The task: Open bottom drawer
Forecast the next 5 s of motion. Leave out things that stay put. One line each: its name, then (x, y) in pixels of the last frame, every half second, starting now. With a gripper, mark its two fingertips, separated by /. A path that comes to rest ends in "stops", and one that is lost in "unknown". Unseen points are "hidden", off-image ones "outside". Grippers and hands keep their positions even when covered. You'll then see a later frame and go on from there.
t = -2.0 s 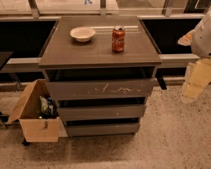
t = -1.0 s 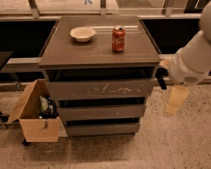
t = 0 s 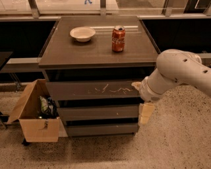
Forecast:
robot gripper: (132, 84)/(141, 124) (130, 96)/(140, 134) (127, 108)/(139, 142) (124, 114)/(136, 145) (121, 117)/(133, 145) (121, 120)/(132, 148) (121, 126)/(132, 153) (118, 127)/(129, 154) (116, 125)/(126, 151) (115, 123)/(123, 148) (116, 122)/(121, 147)

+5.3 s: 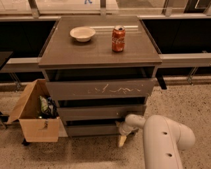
gray bottom drawer: (103, 129) (103, 129) (103, 131) (103, 133) stops
robot gripper: (116, 122)/(120, 147) (116, 121)/(119, 145) (116, 124)/(118, 144) (116, 129)/(117, 143) (116, 134)/(117, 141) (115, 132)/(117, 140) (115, 132)/(116, 139) (115, 129)/(116, 139) (114, 127)/(117, 143) (112, 126)/(118, 149) (112, 131)/(120, 155)

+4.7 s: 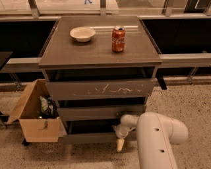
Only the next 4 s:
gray bottom drawer: (103, 133) (103, 134) (103, 136) (103, 137) (104, 138) (104, 141) stops
robot gripper: (112, 126)/(119, 151) (112, 132)/(119, 154) (111, 137)/(116, 151) (112, 140)/(116, 151) (113, 142)/(116, 151) (114, 146)/(117, 155) (114, 146)/(117, 155) (114, 146)/(117, 157) (113, 146)/(119, 162)

